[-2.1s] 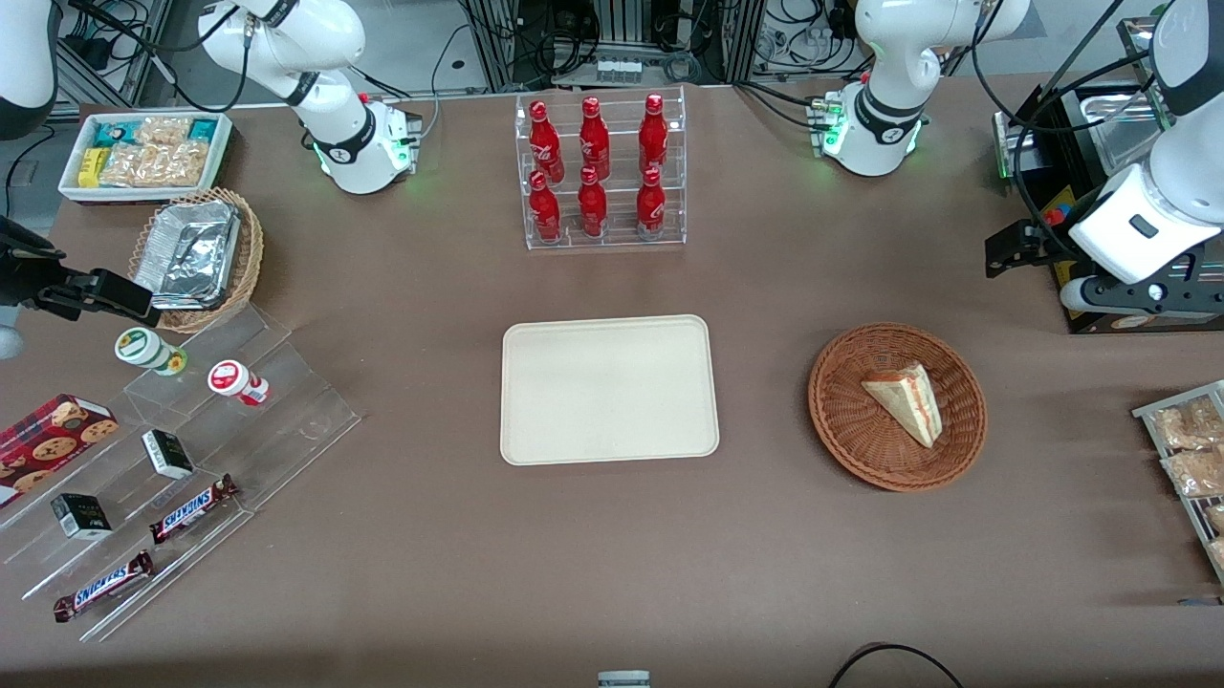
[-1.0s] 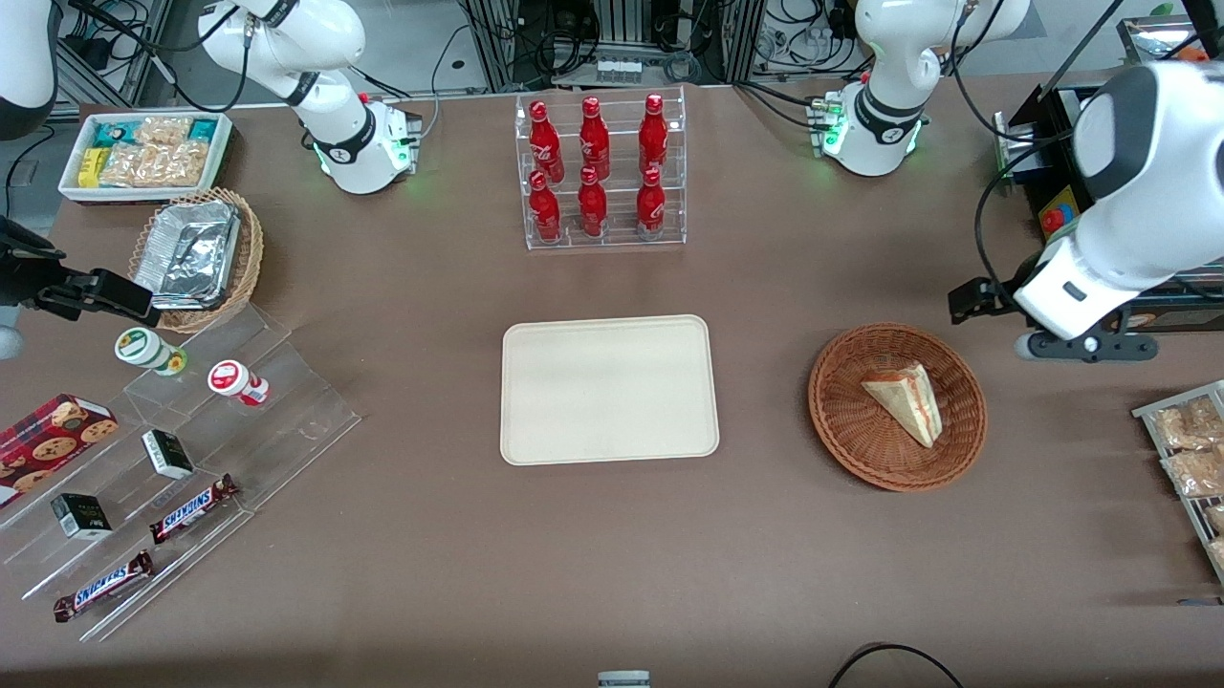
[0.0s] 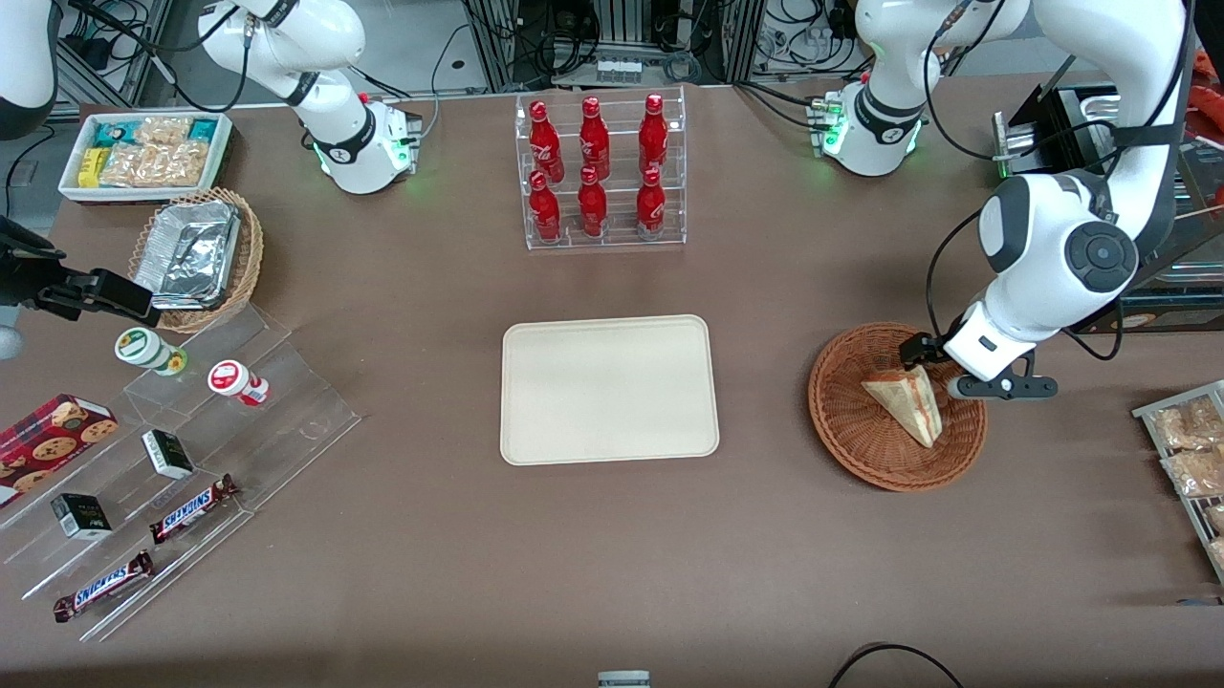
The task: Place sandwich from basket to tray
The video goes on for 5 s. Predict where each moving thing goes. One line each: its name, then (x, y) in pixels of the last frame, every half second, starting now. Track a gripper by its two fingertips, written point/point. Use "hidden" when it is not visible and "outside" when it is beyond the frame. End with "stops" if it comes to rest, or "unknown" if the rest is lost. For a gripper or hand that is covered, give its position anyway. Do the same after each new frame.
triangular sandwich: (905, 401) (905, 401) (905, 401) (905, 401) (905, 401) (903, 403) (884, 403) (810, 396) (731, 389) (660, 383) (620, 379)
gripper: (909, 366)/(965, 366) (908, 376)/(960, 364) (901, 393)/(943, 366) (897, 395)/(936, 365) (891, 399)/(928, 368) (896, 394)/(914, 379) (886, 388)/(898, 380) (813, 369)/(822, 367) (724, 360)/(732, 359) (656, 358)/(665, 357) (610, 356)/(618, 354)

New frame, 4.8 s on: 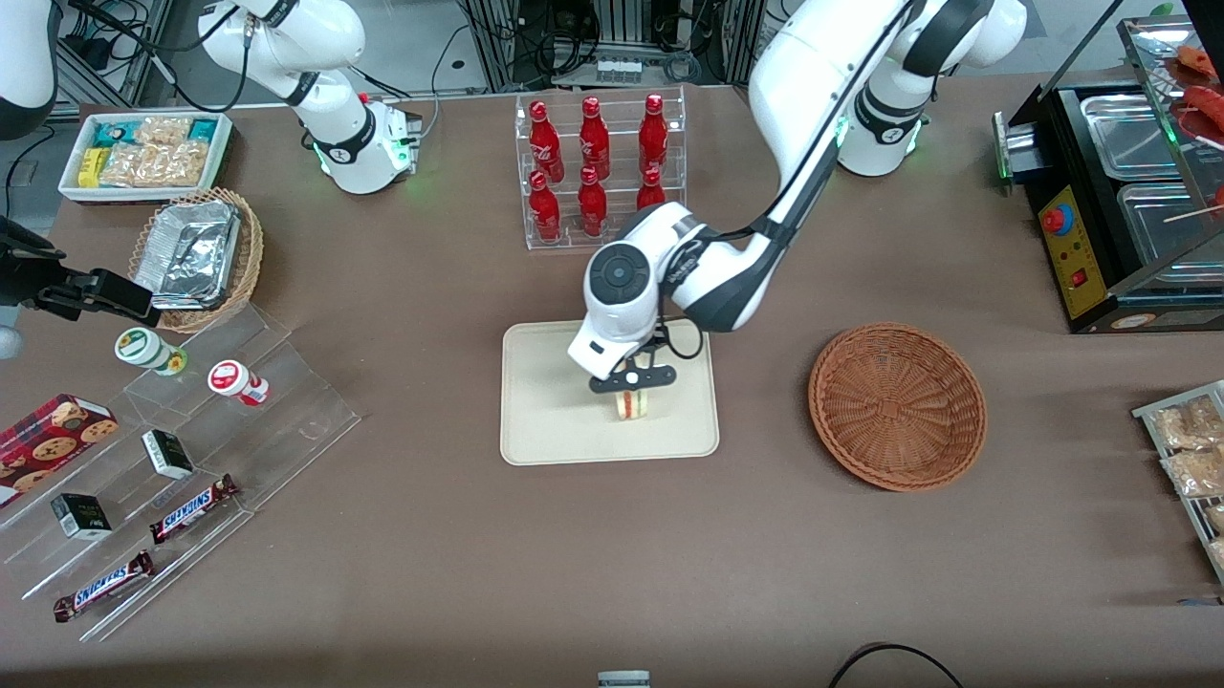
gripper: (623, 356)/(632, 354) (602, 355)/(610, 353) (603, 360)/(611, 358) (591, 368)/(619, 362) (576, 362)/(628, 351) (604, 360)/(662, 351) (648, 364)/(710, 358) (745, 363)/(810, 363) (850, 326)/(921, 331) (887, 288)/(961, 293) (914, 278)/(990, 282)

